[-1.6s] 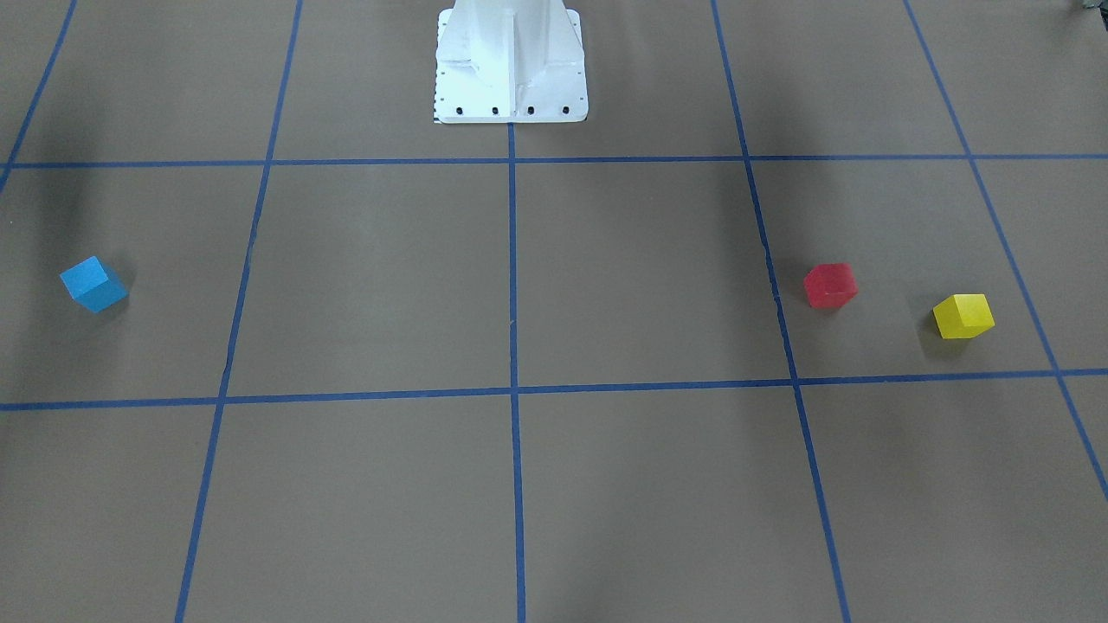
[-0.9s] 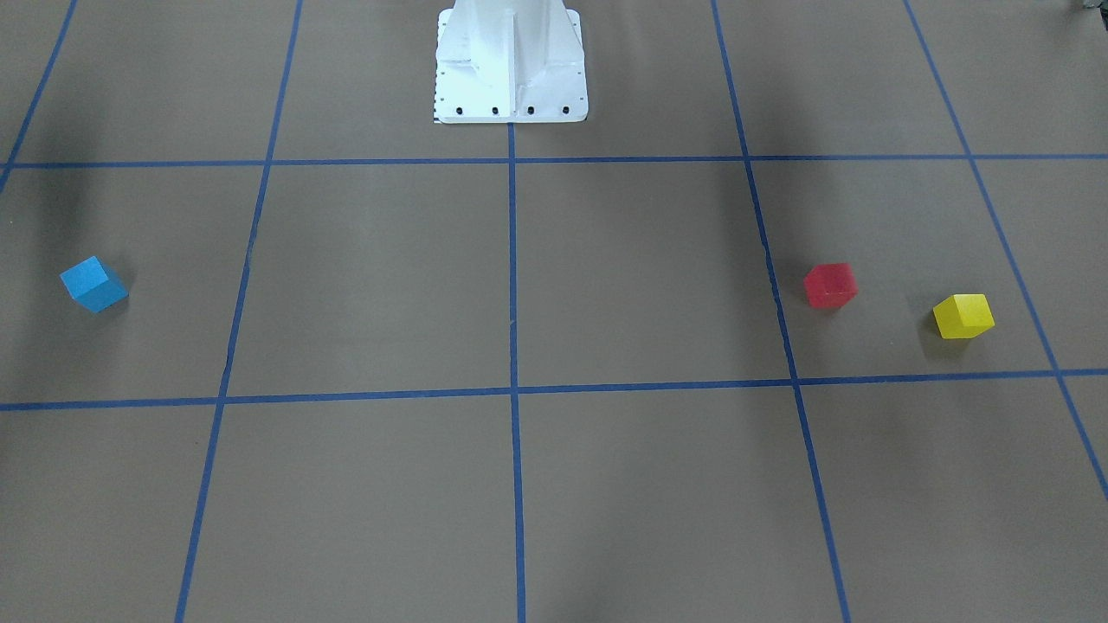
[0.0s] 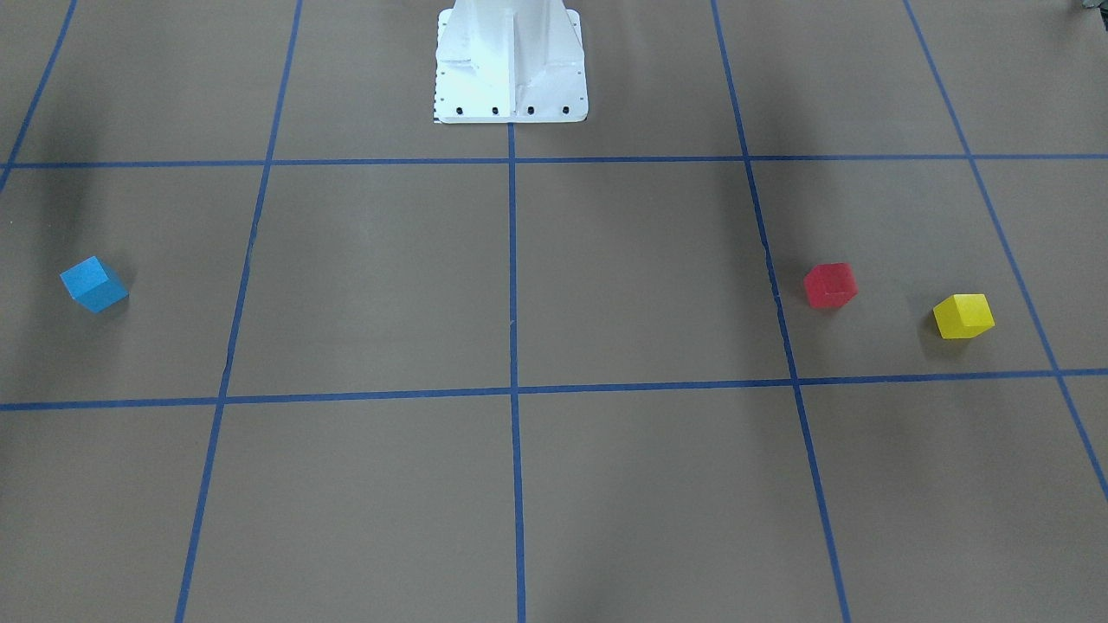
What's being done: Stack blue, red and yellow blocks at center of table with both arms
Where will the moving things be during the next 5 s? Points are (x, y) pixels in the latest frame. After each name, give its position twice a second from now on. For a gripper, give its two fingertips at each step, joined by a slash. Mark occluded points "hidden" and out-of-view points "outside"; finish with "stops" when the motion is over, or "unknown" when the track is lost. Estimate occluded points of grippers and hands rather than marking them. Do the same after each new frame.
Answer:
blue block: (94, 284) (94, 284) (94, 284) (94, 284) (94, 284) (94, 284) (94, 284) (94, 284) (94, 284) (111, 290) (166, 296)
robot's right gripper: outside outside outside (40, 252)/outside (80, 248)/(12, 276) (105, 247)/(43, 277) (110, 260)/(50, 290) (114, 263)/(56, 292) (120, 269)/(66, 297) (123, 278)/(88, 296) (173, 289)/(136, 304)

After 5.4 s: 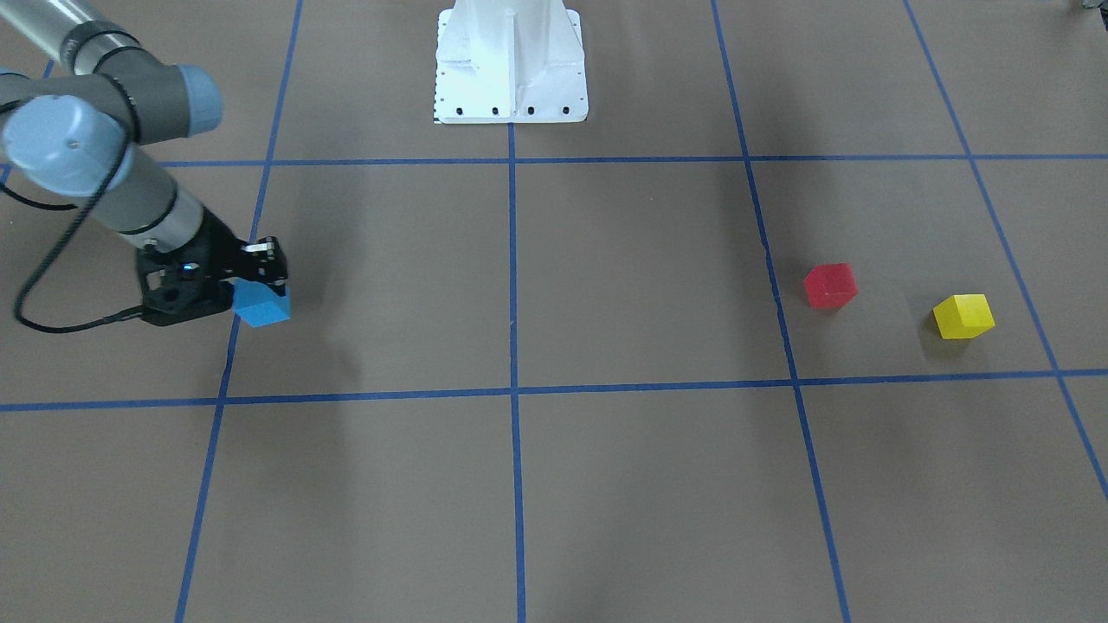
blue block: (260, 301) (360, 296) (454, 292) (494, 303) (499, 307) (503, 309) stops
robot's left gripper: outside outside outside outside outside outside outside outside outside outside outside/(1086, 193)
robot's right gripper: (288, 293)/(252, 302) (432, 286)/(395, 290) (496, 294)/(460, 297) (513, 301)/(477, 303) (517, 304)/(481, 307) (524, 305)/(489, 308) (527, 309)/(492, 311) (532, 311)/(498, 314) (532, 313)/(497, 315) (545, 307)/(484, 311) (503, 296)/(439, 301)

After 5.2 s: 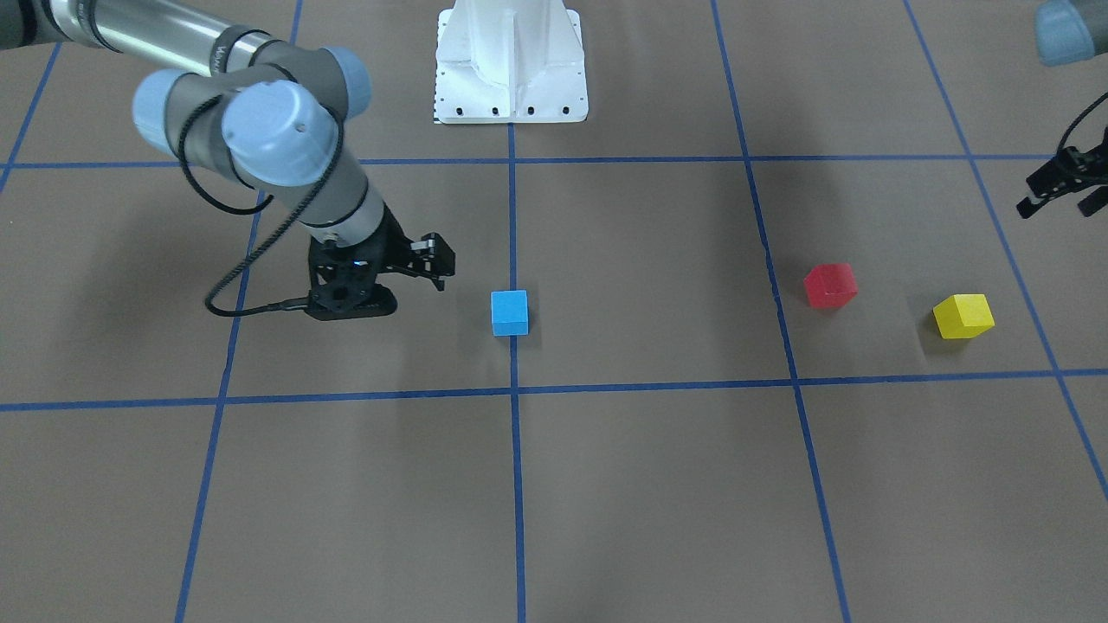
red block: (829, 286) (829, 286) (829, 286) (829, 286) (825, 286) (820, 286) (810, 286) (747, 289) (604, 291) (533, 301) (516, 298)
robot's left gripper: (1078, 212)/(1020, 213) (938, 244)/(880, 242) (876, 259)/(820, 255) (865, 273)/(809, 270) (860, 279)/(805, 277) (851, 282)/(802, 281) (823, 282)/(789, 281) (724, 284)/(687, 280) (613, 289)/(575, 287) (550, 300)/(511, 299) (535, 294)/(498, 293)
robot's right gripper: (444, 287)/(379, 293) (315, 276)/(248, 286) (270, 280)/(202, 288) (266, 282)/(198, 291) (266, 283)/(198, 291) (265, 284)/(197, 292) (264, 286)/(196, 293) (229, 289)/(159, 298) (173, 295)/(101, 301) (159, 296)/(86, 301) (157, 296)/(85, 301)

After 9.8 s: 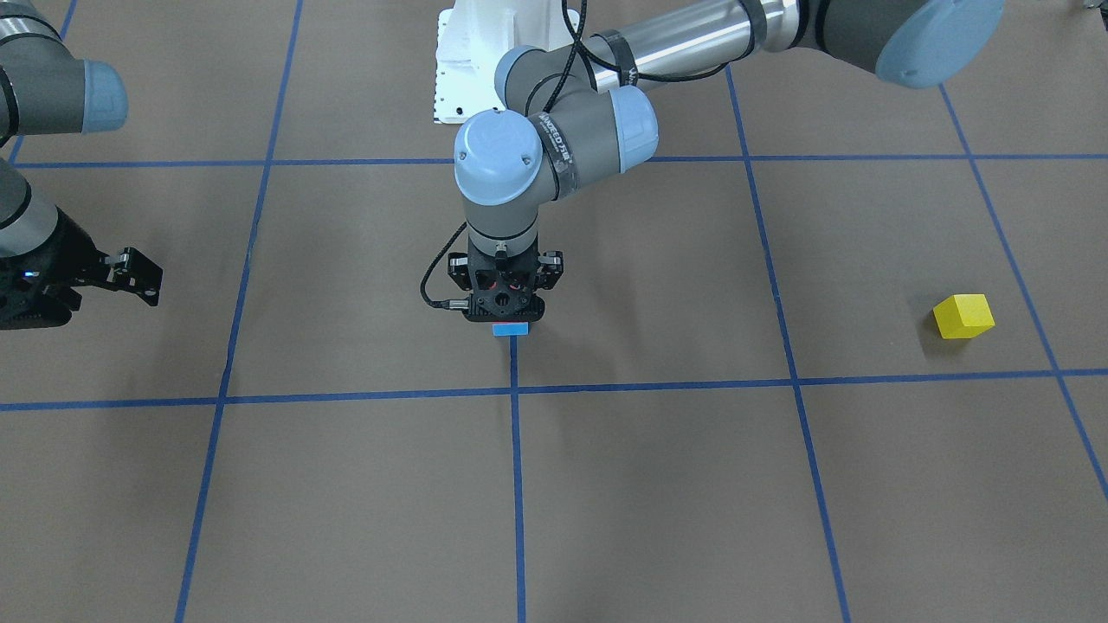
yellow block: (963, 315) (963, 315) (963, 315) (963, 315) (963, 315) (963, 315) (963, 315) (963, 315) (940, 313) (893, 308) (797, 289)
robot's left gripper: (527, 298)/(490, 298) (540, 296)/(482, 296) (547, 283)/(483, 282) (689, 258)/(621, 250) (917, 284)/(847, 276) (989, 311)/(928, 303) (999, 316)/(940, 310) (1002, 315)/(945, 312) (987, 319)/(947, 318) (947, 315)/(916, 314) (814, 293)/(777, 292)

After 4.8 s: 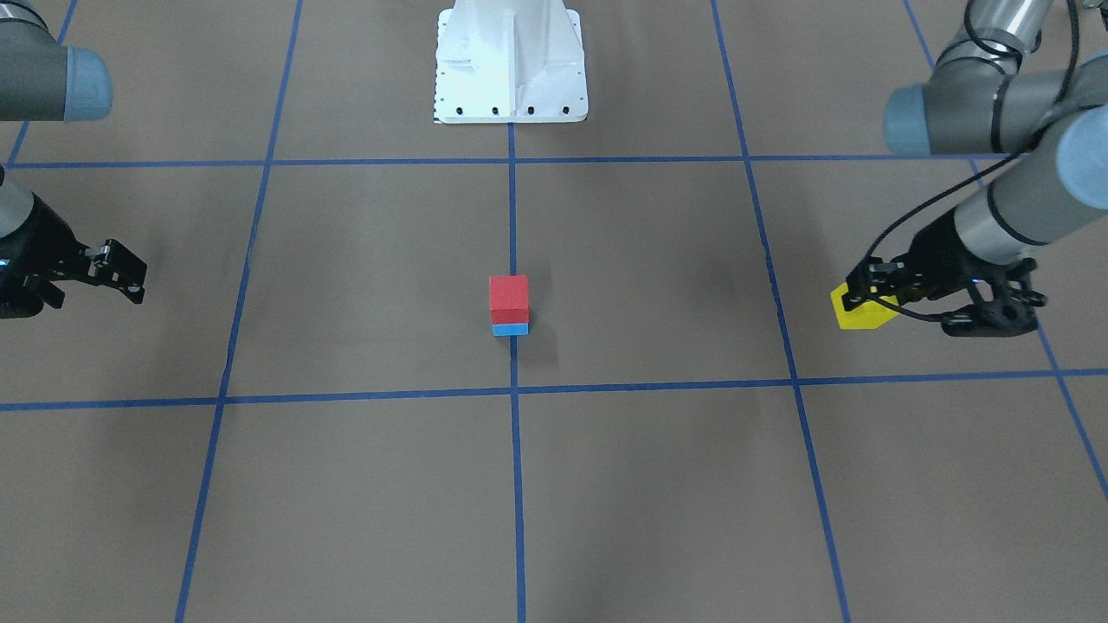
yellow block: (862, 305) (667, 258) (603, 260) (550, 267) (509, 273) (508, 278) stops
robot's left gripper: (884, 306)/(849, 306) (685, 258)/(646, 258) (572, 255)/(533, 256) (536, 271)/(497, 273) (529, 278)/(491, 280) stops

